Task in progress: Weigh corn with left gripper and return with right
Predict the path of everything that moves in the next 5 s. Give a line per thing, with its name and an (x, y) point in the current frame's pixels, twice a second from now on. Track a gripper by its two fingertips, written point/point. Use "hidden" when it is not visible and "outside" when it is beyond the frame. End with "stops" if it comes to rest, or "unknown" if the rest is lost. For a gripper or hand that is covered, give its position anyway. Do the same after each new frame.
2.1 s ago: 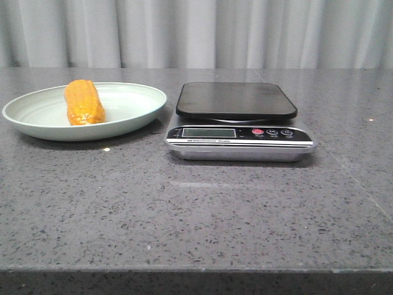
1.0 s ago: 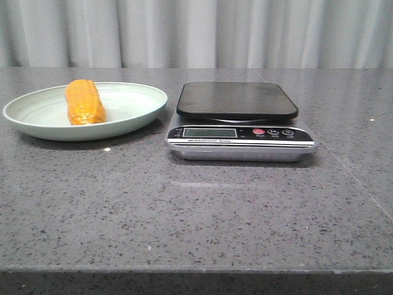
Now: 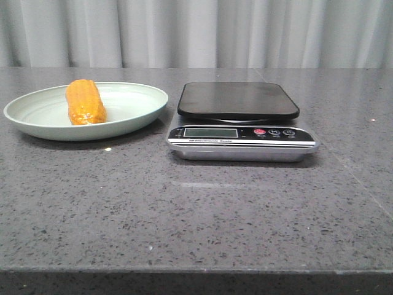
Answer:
orange corn cob: (85, 103) (85, 103) (85, 103) (79, 104) (116, 61) (177, 64) (227, 76) (224, 78) (220, 78) stops
left gripper: outside outside (9, 73)/(79, 69) (44, 116)/(103, 111) (97, 75)/(144, 74) (158, 79)/(204, 78) (206, 82)/(256, 80) (203, 45)/(263, 41) outside outside outside

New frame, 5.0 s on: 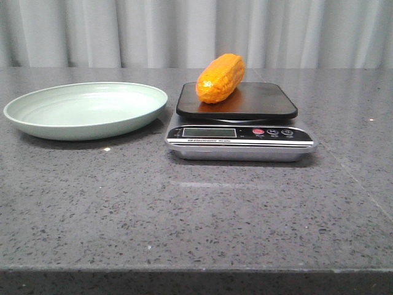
orange corn cob: (220, 78) (220, 78) (220, 78) (220, 78) (220, 78) (220, 78) (220, 78) (209, 79) (165, 88) (122, 97) (96, 103)
right gripper: outside outside outside outside outside (202, 13)/(254, 16) (197, 67)/(246, 73) (191, 83)/(236, 87) (163, 55)/(214, 64) (135, 28)/(191, 42) (138, 0)/(196, 11)

